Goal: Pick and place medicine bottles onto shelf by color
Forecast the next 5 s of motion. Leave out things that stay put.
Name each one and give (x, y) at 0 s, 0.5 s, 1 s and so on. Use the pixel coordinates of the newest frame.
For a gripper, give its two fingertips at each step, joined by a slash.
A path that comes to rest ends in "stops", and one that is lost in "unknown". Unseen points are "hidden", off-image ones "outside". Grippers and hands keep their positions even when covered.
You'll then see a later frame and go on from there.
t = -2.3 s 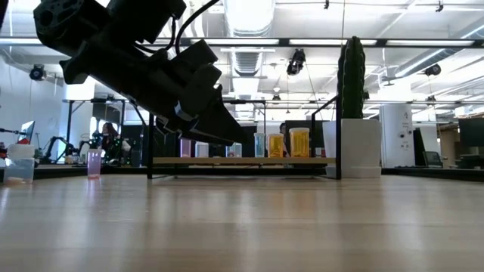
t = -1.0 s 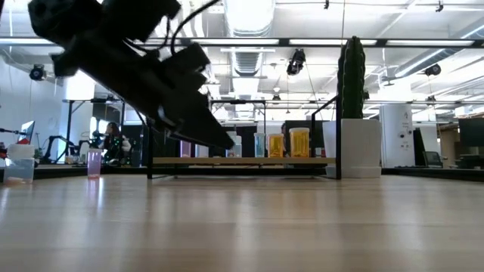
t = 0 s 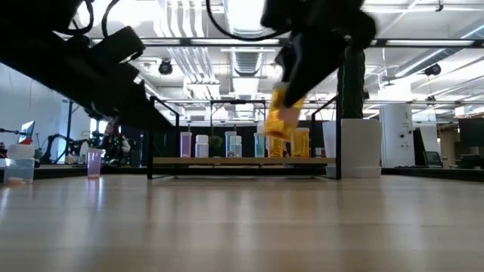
large amber pill bottle: (284, 112) (273, 110) (268, 107) (265, 105) (252, 106) (224, 90) (229, 82) (233, 74) (237, 83) (242, 94) (243, 93)
robot's left gripper: (164, 129)/(173, 130) (243, 120)/(255, 120) (265, 117)/(279, 116) (266, 121)/(275, 122) (258, 128)/(268, 127) (236, 101)/(241, 94) (249, 83)/(253, 74) (248, 85)/(253, 76) (238, 129)/(243, 131) (203, 74)/(196, 69) (245, 56)/(229, 53)
robot's right gripper: (287, 106)/(279, 108) (269, 103)/(265, 106) (267, 102)/(263, 105) (261, 98)/(258, 101) (260, 64)/(255, 72) (296, 78)/(290, 90) (269, 66)/(263, 83) (235, 52)/(234, 68) (232, 72)/(231, 81) (240, 89)/(238, 96) (239, 87)/(238, 95)

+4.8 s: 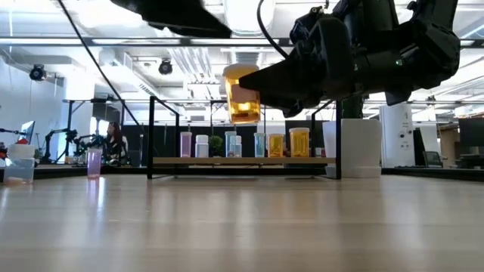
large amber pill bottle: (243, 94) (243, 93) (243, 91) (244, 92) (233, 97) (215, 115) (205, 129) (204, 135) (210, 141) (214, 143) (214, 143)
robot's left gripper: (232, 37)/(220, 28) (257, 75)/(241, 77) (254, 79)/(239, 80) (254, 81)/(239, 82) (250, 83)/(233, 83) (224, 120)/(209, 120) (210, 106)/(220, 107) (200, 125)/(212, 127) (206, 132)/(218, 133) (210, 135)/(221, 136) (208, 138)/(222, 140)
robot's right gripper: (240, 88)/(238, 95) (239, 86)/(238, 94) (239, 86)/(238, 94) (240, 86)/(238, 94) (242, 98)/(240, 107) (270, 121)/(266, 126) (313, 102)/(309, 110) (312, 97)/(307, 106) stops

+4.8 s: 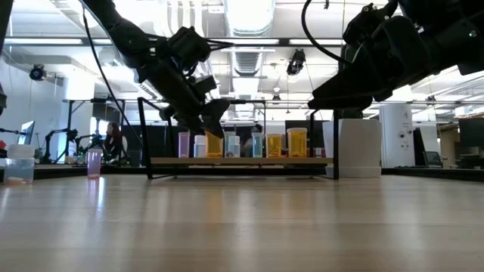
clear bottle with white cap: (20, 164) (20, 164) (20, 164) (20, 164) (20, 164) (20, 164) (20, 164) (19, 164) (18, 164) (15, 164) (10, 165)
robot's left gripper: (210, 136)/(222, 137) (207, 134)/(223, 137) (209, 121)/(224, 123) (214, 96)/(229, 100) (231, 70)/(231, 64) (114, 75)/(101, 65) (60, 97)/(60, 97) (28, 118)/(33, 121) (32, 130)/(24, 138) (28, 149)/(11, 156) (14, 154)/outside

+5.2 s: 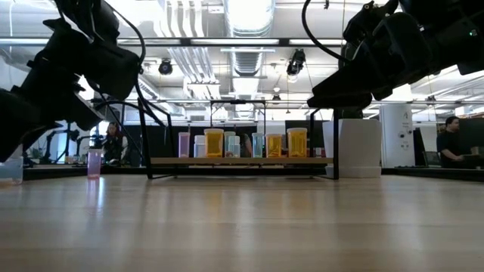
clear bottle with white cap: (8, 165) (46, 132) (136, 84) (197, 87) (188, 125) (184, 141) stops
robot's left gripper: (12, 154)/(0, 157) (34, 136)/(28, 134) (130, 68)/(127, 58) (202, 92)/(204, 89) (183, 131)/(186, 130) (180, 139)/(183, 138) (178, 142)/(182, 142) (180, 141)/(186, 141) (183, 119)/(189, 117) (187, 62)/(192, 59) (102, 92)/(121, 91)

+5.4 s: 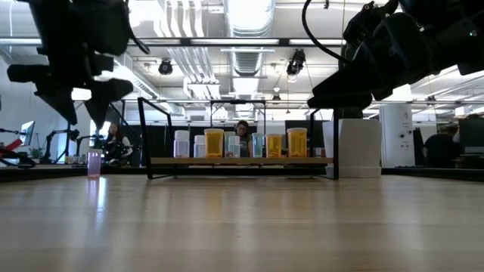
purple pill bottle: (95, 163) (95, 163) (95, 163) (95, 163) (94, 163) (93, 163) (95, 163) (97, 163) (97, 163) (100, 163) (84, 161)
robot's left gripper: (79, 121)/(102, 125) (82, 141)/(100, 145) (76, 149)/(98, 155) (75, 153)/(101, 158) (81, 156)/(107, 159) (83, 158)/(103, 160) (92, 160)/(110, 162) (91, 155)/(108, 157) (92, 153)/(107, 155) (96, 154)/(105, 155) (81, 156)/(89, 157)

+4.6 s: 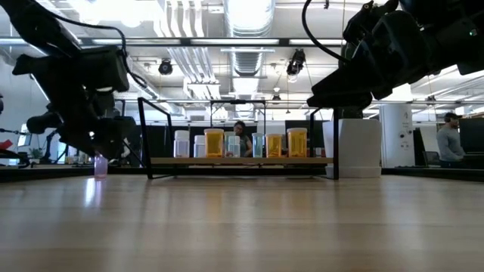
purple pill bottle: (101, 162) (79, 161) (128, 142) (177, 123) (225, 104) (219, 121) (212, 138) (209, 144) stops
robot's left gripper: (99, 155)/(107, 156) (79, 151)/(86, 151) (129, 127)/(131, 123) (237, 54)/(234, 50) (227, 99)/(230, 99) (216, 131)/(221, 131) (219, 141)/(223, 141) (218, 144)/(222, 144) (215, 144)/(224, 145) (218, 125)/(229, 126) (222, 76)/(232, 73)
robot's right gripper: (311, 93)/(307, 104) (311, 93)/(307, 104) (310, 92)/(306, 103) (310, 92)/(306, 103) (311, 94)/(307, 105) (312, 97)/(308, 107) (312, 97)/(308, 107) (312, 97)/(308, 107) (313, 98)/(308, 108) (313, 99)/(309, 109) (318, 100)/(312, 109)

